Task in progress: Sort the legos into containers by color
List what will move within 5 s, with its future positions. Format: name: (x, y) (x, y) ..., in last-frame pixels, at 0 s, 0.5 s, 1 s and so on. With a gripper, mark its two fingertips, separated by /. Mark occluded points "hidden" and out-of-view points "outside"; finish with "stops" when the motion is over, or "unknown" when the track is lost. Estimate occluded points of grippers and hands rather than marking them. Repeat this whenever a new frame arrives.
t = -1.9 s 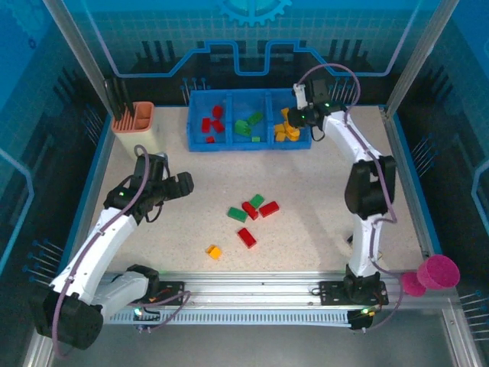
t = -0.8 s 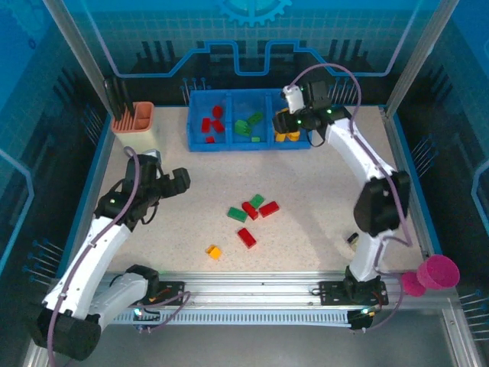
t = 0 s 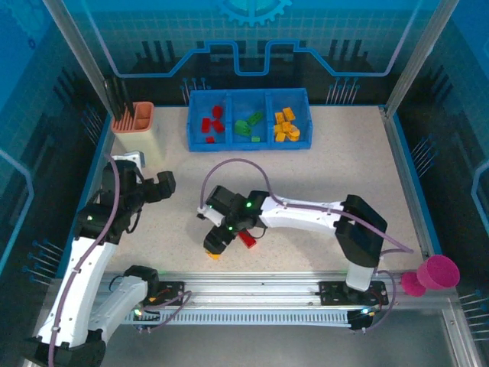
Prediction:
yellow lego brick: (214, 252) (214, 252) hidden hidden hidden hidden (290, 122) stops
robot's left gripper: (136, 183)/(167, 177) (132, 185)/(163, 179) (131, 185)/(163, 179) (132, 186)/(164, 181) (152, 202)/(180, 191) (193, 222)/(220, 214) (222, 230)/(248, 220) (233, 242)/(254, 230) (238, 244)/(247, 238) (232, 232)/(240, 228) (204, 166)/(212, 163)
robot's right gripper: (211, 246)/(223, 229) (206, 260)/(219, 241) (215, 256)/(222, 245) (242, 202)/(249, 196) (285, 119)/(293, 117) (283, 117)/(293, 113) (278, 115)/(290, 110) (284, 102)/(297, 94) (290, 100)/(305, 92) (293, 113)/(307, 107) (287, 168)/(301, 166)

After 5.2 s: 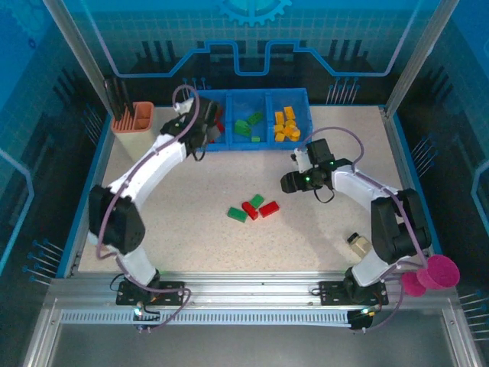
red lego brick: (250, 210) (250, 210) (250, 210) (250, 210) (250, 211) (249, 212) (248, 213) (250, 214) (248, 216) (244, 214) (241, 200)
robot's left gripper: (199, 133)/(206, 129) (211, 109)/(218, 106) (209, 127)/(217, 123) (205, 123)/(220, 116) (202, 110)/(218, 101) (180, 122)/(199, 112) (159, 136)/(181, 126) (156, 142)/(179, 133) (155, 143)/(178, 133) (154, 143)/(178, 133) (147, 152)/(175, 142)
robot's right gripper: (284, 186)/(299, 183) (278, 200)/(294, 195) (260, 211)/(274, 200) (243, 213)/(254, 201) (240, 213)/(250, 204) (241, 209)/(247, 203) (242, 209)/(247, 205) (243, 215)/(252, 206) (247, 222)/(256, 213) (248, 225)/(253, 218) (239, 189)/(243, 184)

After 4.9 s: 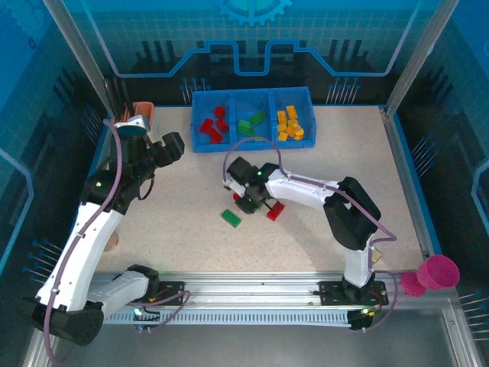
red lego brick: (241, 200) hidden hidden hidden (225, 136) (225, 136) (225, 136) (225, 136) hidden hidden hidden
long green lego brick: (231, 218) (231, 218) (231, 218) (231, 218) (231, 218) (230, 219) (225, 223) (238, 199) hidden (260, 133) (261, 134)
robot's left gripper: (150, 149)/(175, 139) (142, 177)/(171, 168) (153, 198)/(180, 188) (158, 196)/(184, 185) (189, 219)/(215, 207) (214, 225)/(235, 212) (219, 227)/(228, 222) (233, 200)/(239, 197) (246, 141)/(252, 138) (253, 129)/(260, 126) (248, 126)/(260, 122)
robot's right gripper: (246, 207)/(250, 202) (220, 141)/(224, 136) (214, 126)/(220, 121) (212, 131)/(220, 123) (246, 127)/(261, 115) (284, 162)/(302, 155) (284, 163)/(302, 156) (287, 179)/(305, 173) (292, 209)/(311, 208) (287, 212)/(305, 213) (286, 214)/(305, 214)

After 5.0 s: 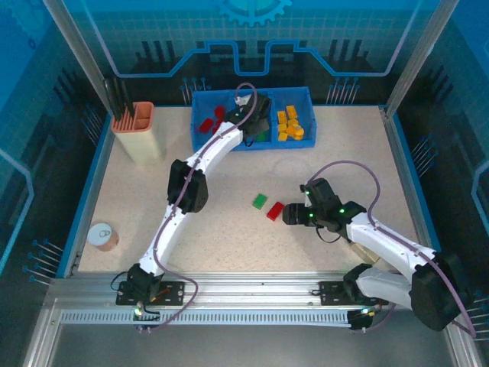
short green lego brick: (260, 201) (260, 201) (260, 201) (260, 202) (263, 205) hidden hidden hidden (256, 131) stops
robot's left gripper: (248, 126)/(260, 122) (236, 116)/(251, 113) (194, 132)/(214, 129) (176, 140)/(198, 136) (184, 145)/(206, 144) (198, 183)/(225, 185) (207, 215)/(230, 219) (209, 220)/(232, 225) (230, 214)/(253, 224) (263, 210)/(282, 226) (264, 209)/(280, 220)
robot's right gripper: (286, 214)/(305, 214) (269, 202)/(287, 201) (253, 200)/(270, 198) (251, 201)/(267, 200) (259, 201)/(266, 200) (256, 164)/(263, 161) (244, 121)/(250, 118) (249, 129)/(257, 124) (247, 118)/(264, 105) (280, 126)/(304, 115) (306, 145)/(335, 138)

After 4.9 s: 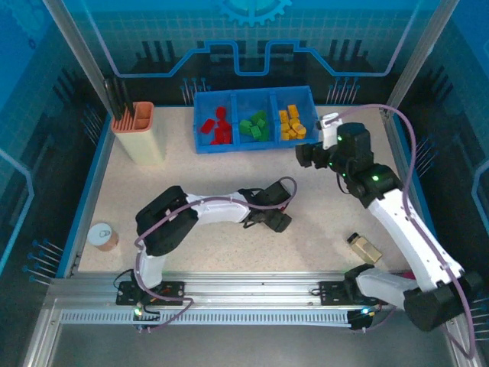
red lego brick: (278, 211) hidden hidden hidden hidden hidden (220, 122) stops
robot's left gripper: (266, 208)/(283, 221) (269, 209)/(275, 213) (227, 143)/(234, 144) (216, 113)/(223, 112) (210, 123)/(223, 122) (188, 107)/(211, 106) (153, 185)/(179, 183) (159, 178)/(183, 178) (159, 171)/(183, 171) stops
robot's right gripper: (301, 145)/(328, 137) (313, 151)/(342, 146) (320, 164)/(350, 159) (316, 166)/(345, 161) (311, 160)/(340, 155) (307, 164)/(334, 158) (306, 181)/(332, 175) (313, 187)/(341, 180) (316, 182)/(342, 177) (313, 169)/(338, 164) (313, 172)/(338, 167)

